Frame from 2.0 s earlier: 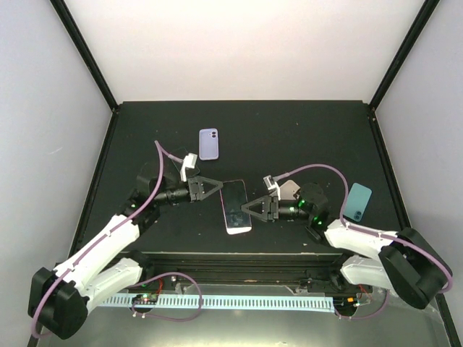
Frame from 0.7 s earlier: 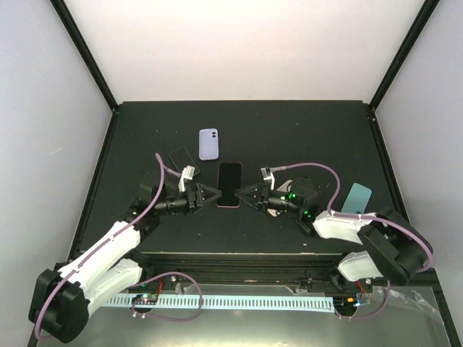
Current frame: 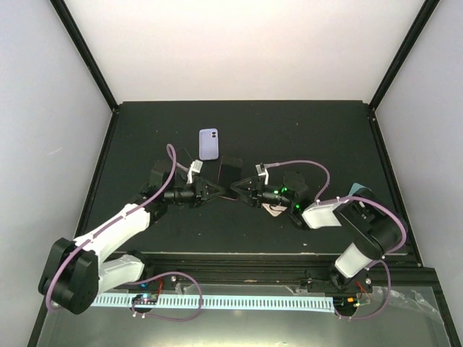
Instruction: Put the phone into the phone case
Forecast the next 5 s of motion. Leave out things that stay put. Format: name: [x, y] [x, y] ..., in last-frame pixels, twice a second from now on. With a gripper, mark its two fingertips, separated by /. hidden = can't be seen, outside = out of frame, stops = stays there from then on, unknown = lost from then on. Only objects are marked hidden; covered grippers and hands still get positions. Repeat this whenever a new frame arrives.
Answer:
pink-edged black phone: [229, 179] [231, 175] [231, 181] [228, 184] [227, 179] [243, 163] [250, 159] stops
left gripper: [225, 190]/[223, 193] [226, 187]/[224, 190] [216, 182]/[212, 187] [220, 174]/[217, 178] [220, 172]/[218, 175] [207, 174]/[203, 181] [191, 174]/[186, 185] [182, 158]/[182, 170] [187, 141]/[187, 150] [202, 140]/[202, 147] [205, 141]/[203, 147]
right gripper: [231, 186]/[233, 189] [231, 187]/[234, 189] [232, 191]/[234, 194] [233, 195]/[235, 198] [231, 190]/[233, 193] [244, 173]/[246, 176] [251, 166]/[254, 171] [264, 160]/[266, 169] [277, 168]/[278, 177] [277, 171]/[279, 180] [276, 175]/[280, 184]

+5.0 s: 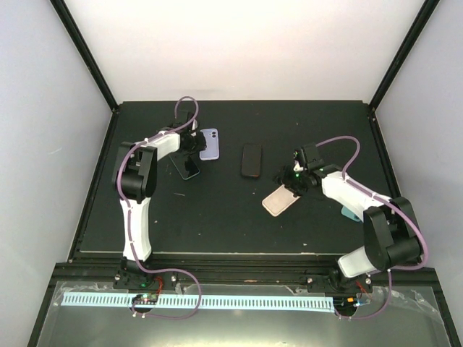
lavender phone case: [209, 144] [207, 153] [205, 175] [205, 201] stops
teal-edged black phone: [184, 163] [184, 163] [184, 163] [184, 163] [184, 163] [184, 163] [184, 163] [184, 163] [186, 163] [197, 163] [216, 175]
left gripper: [205, 141]/[203, 147] [202, 150]/[201, 156] [200, 172]/[198, 178] [198, 188]/[199, 198] [196, 165]/[191, 179] [196, 153]/[172, 164] [200, 153]/[169, 165] [199, 155]/[169, 169] [198, 157]/[174, 167] [208, 160]/[186, 163] [228, 174]/[206, 172]
right gripper: [276, 176]/[280, 184] [280, 179]/[281, 188] [281, 183]/[280, 193] [280, 186]/[278, 195] [279, 185]/[279, 194] [278, 183]/[278, 192] [278, 181]/[277, 191] [277, 180]/[278, 190] [280, 179]/[281, 190] [282, 180]/[282, 191] [274, 166]/[277, 175]

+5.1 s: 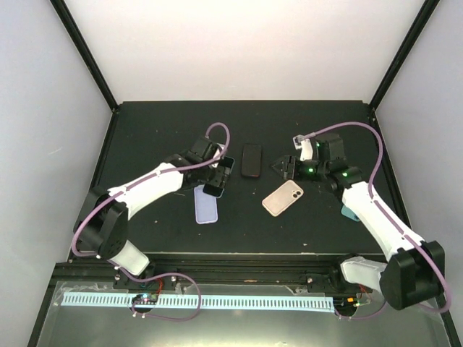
lavender phone case: [205, 203] [205, 203] [205, 203] [205, 203] [205, 203] [206, 203] [215, 203] [218, 201] [221, 199] [221, 199] [225, 201]
teal-edged black phone: [219, 177] [240, 195] [242, 196] [246, 196] [251, 189] [254, 186] [258, 186] [259, 189] [259, 191] [252, 193] [249, 198]
left gripper: [231, 176]/[209, 173] [248, 200]/[233, 188] [250, 201]/[235, 188] [233, 182]/[225, 194] [200, 173]/[200, 190] [201, 201]/[200, 212] [220, 204]/[219, 214] [211, 192]/[209, 203] [202, 181]/[199, 191] [207, 185]/[203, 192] [209, 194]/[206, 199]
right gripper: [273, 164]/[276, 172] [263, 171]/[267, 176] [256, 178]/[260, 184] [260, 181]/[264, 186] [266, 176]/[269, 181] [271, 174]/[273, 179] [274, 176]/[276, 181] [275, 179]/[277, 184] [275, 183]/[277, 188] [267, 185]/[270, 190] [264, 188]/[267, 194]

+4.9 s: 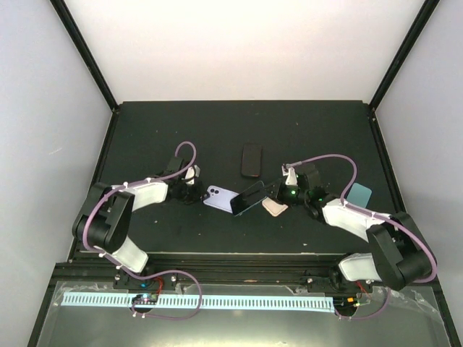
lavender phone case: [224, 200] [231, 207] [231, 207] [234, 208] [234, 210] [234, 211] [234, 209] [236, 211] [237, 213] [233, 214] [225, 217]
teal-edged black phone: [249, 198] [247, 196] [242, 198] [233, 200] [234, 203] [235, 205] [235, 205] [236, 208] [237, 211] [233, 213] [225, 216]
left gripper: [208, 193]/[205, 198] [216, 204]/[213, 209] [216, 203]/[213, 207] [218, 206]/[215, 210] [216, 208]/[214, 212] [216, 210]/[215, 213] [216, 210]/[215, 214] [218, 212]/[216, 216] [219, 213]/[217, 216] [215, 211]/[212, 216] [210, 215]/[207, 220]
right gripper: [264, 189]/[267, 194] [262, 187]/[265, 192] [257, 189]/[260, 194] [249, 192]/[253, 197] [250, 197]/[254, 202] [250, 202]/[254, 206] [248, 204]/[252, 208] [249, 207]/[253, 211] [252, 208]/[255, 213] [250, 211]/[251, 218] [241, 214]/[243, 221]

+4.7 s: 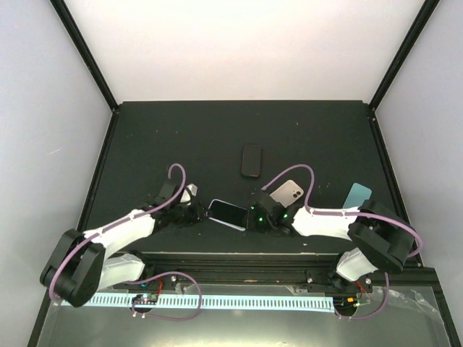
lavender phone case: [229, 215] [222, 218] [223, 218] [220, 217] [214, 217] [210, 217] [206, 218] [204, 218] [201, 217] stops
teal-edged black phone: [229, 214] [222, 218] [223, 218] [220, 217] [214, 217] [210, 217] [206, 218] [203, 217] [200, 217] stops
left gripper: [211, 210]/[208, 215] [209, 218]/[206, 223] [208, 215]/[206, 220] [206, 209]/[204, 214] [206, 214]/[202, 219] [202, 217]/[199, 222] [198, 219]/[195, 224] [196, 220]/[193, 224] stops
right gripper: [247, 215]/[247, 222] [236, 214]/[240, 220] [230, 212]/[235, 218] [225, 212]/[229, 218] [219, 212]/[224, 216] [215, 211]/[220, 215] [211, 211]/[216, 214] [208, 209]/[213, 212] stops

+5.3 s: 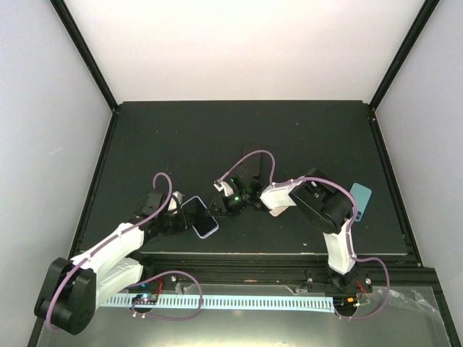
lavender phone case: [200, 218] [213, 221] [216, 220] [213, 221] [208, 219] stops
teal-edged black phone: [200, 217] [213, 220] [216, 220] [213, 221] [207, 219] stops
left gripper: [193, 220]/[191, 225] [205, 218]/[202, 223] [207, 218]/[204, 223] [206, 220]/[202, 224] [203, 222]/[200, 226] [202, 222]/[199, 226] stops
right gripper: [208, 210]/[212, 215] [226, 222]/[228, 227] [224, 217]/[228, 221] [217, 218]/[223, 221] [213, 213]/[219, 217] [213, 213]/[218, 216] [213, 212]/[218, 216] [213, 211]/[218, 215] [208, 211]/[214, 214] [209, 212]/[214, 215] [213, 213]/[218, 218]

